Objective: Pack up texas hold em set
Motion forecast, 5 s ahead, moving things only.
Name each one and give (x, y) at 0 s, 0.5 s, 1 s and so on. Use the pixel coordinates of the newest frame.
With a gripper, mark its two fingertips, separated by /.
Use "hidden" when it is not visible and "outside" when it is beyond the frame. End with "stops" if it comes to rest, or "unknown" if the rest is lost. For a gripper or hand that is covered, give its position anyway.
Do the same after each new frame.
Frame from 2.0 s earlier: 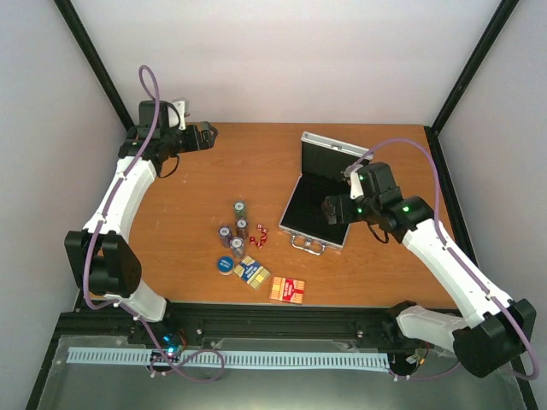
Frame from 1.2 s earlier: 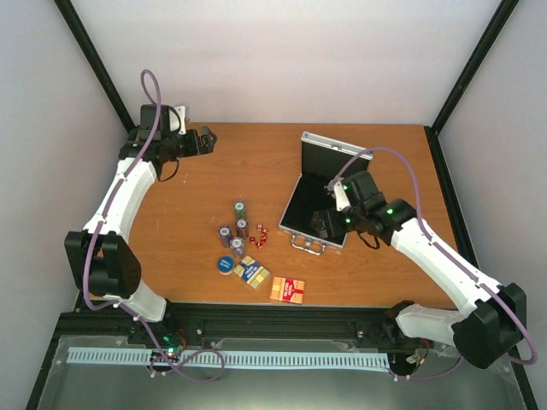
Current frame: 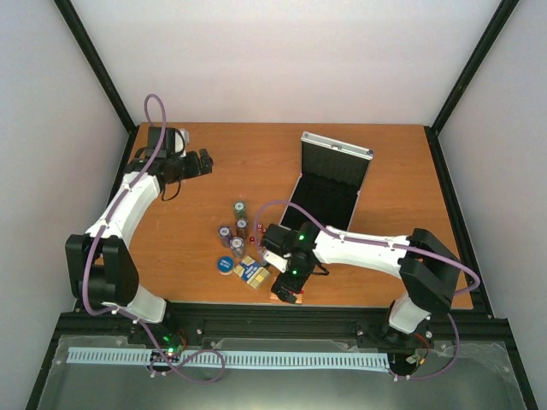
red card deck: (287, 290) (287, 290) (289, 290) (296, 266) (306, 235) (313, 217) (315, 218) (316, 219) stops
robot's right gripper: (282, 299)/(298, 272) (282, 303)/(295, 276) (284, 296)/(292, 279) (280, 284)/(288, 267) (298, 232)/(310, 216) (309, 219)/(319, 203) (311, 222)/(320, 206) (310, 225)/(324, 201) (293, 215)/(316, 198) (298, 210)/(323, 198) (298, 219)/(322, 207)

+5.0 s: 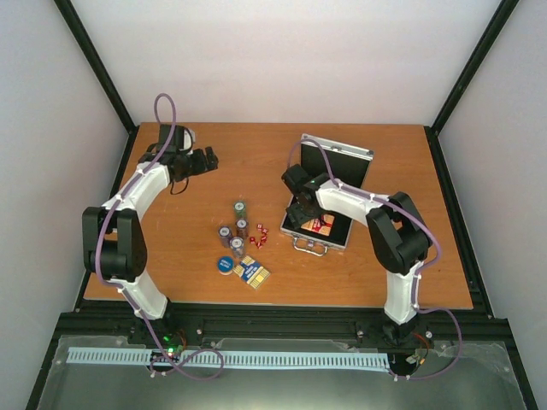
robot's left gripper: (192, 169)/(217, 160) (192, 164)/(218, 156) (191, 166)/(217, 157) (190, 168)/(216, 159) (189, 167)/(216, 159) (185, 161)/(212, 153) (182, 158)/(210, 151) (181, 160)/(209, 152) (179, 160)/(208, 154) (179, 160)/(208, 153) (183, 159)/(211, 152)
robot's right gripper: (299, 220)/(322, 208) (291, 214)/(316, 200) (294, 223)/(319, 211) (292, 228)/(316, 216) (274, 231)/(300, 214) (252, 273)/(272, 248) (248, 290)/(266, 265) (244, 284)/(262, 262) (248, 280)/(260, 264) (268, 255)/(281, 236) (305, 211)/(317, 194)

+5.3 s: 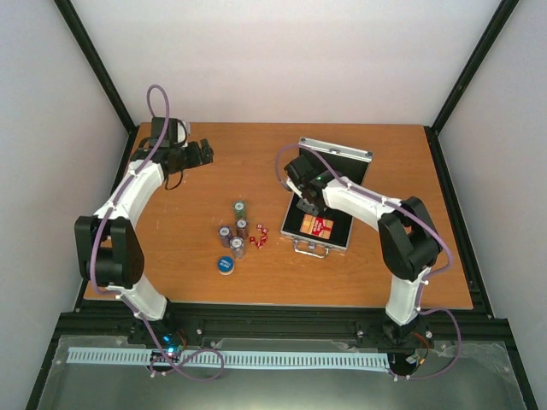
robot's right gripper: (313, 204)/(323, 187) (321, 201)/(333, 182) (320, 202)/(334, 182) (308, 199)/(329, 190) (310, 200)/(331, 192) (307, 200)/(330, 191) (275, 219)/(293, 206) (261, 238)/(275, 225) (258, 235)/(270, 225) (259, 234)/(268, 227) (265, 230)/(268, 228)

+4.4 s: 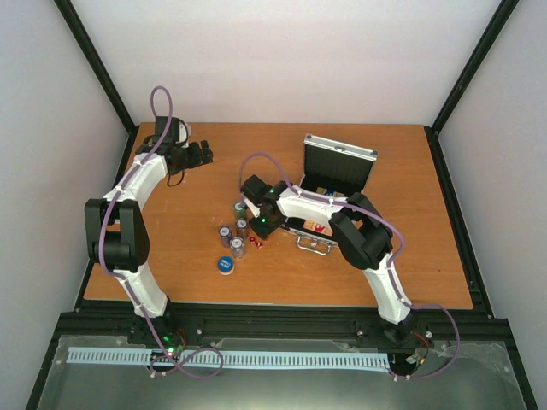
robot's right gripper: (258, 234)/(268, 227) (264, 230)/(267, 228) (270, 215)/(273, 213) (306, 203)/(309, 202) (312, 206)/(316, 204) (306, 208)/(318, 202) (271, 219)/(282, 211) (263, 229)/(273, 222) (256, 227)/(263, 221) (262, 224)/(264, 222) (277, 199)/(280, 197)

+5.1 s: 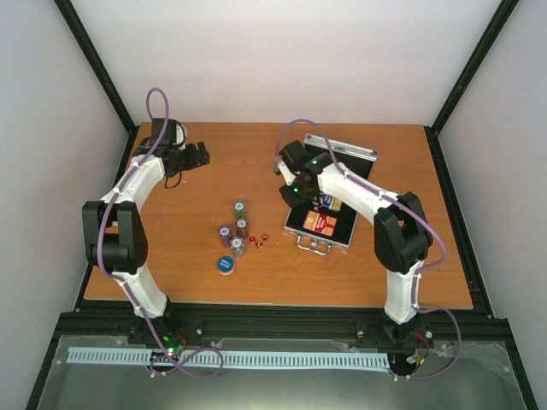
robot's right gripper: (290, 200)/(293, 198) (309, 207)/(312, 205) (320, 211)/(323, 209) (316, 209)/(329, 203) (272, 225)/(285, 216) (264, 243)/(276, 234) (262, 243)/(272, 236) (264, 239)/(267, 237) (271, 210)/(275, 208) (321, 211)/(324, 209) (325, 212)/(332, 210)

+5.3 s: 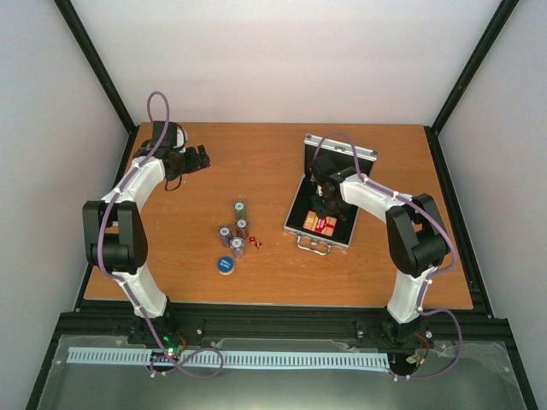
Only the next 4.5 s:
red die: (258, 244) (258, 244) (258, 244) hidden hidden hidden hidden hidden hidden (334, 214)
robot's right gripper: (321, 212)/(334, 208) (281, 226)/(295, 219) (261, 248)/(273, 239) (255, 249)/(265, 240) (258, 244)/(261, 241) (274, 217)/(278, 214) (324, 212)/(327, 211) (334, 212)/(337, 211) (327, 212)/(339, 207) (316, 205)/(330, 200)

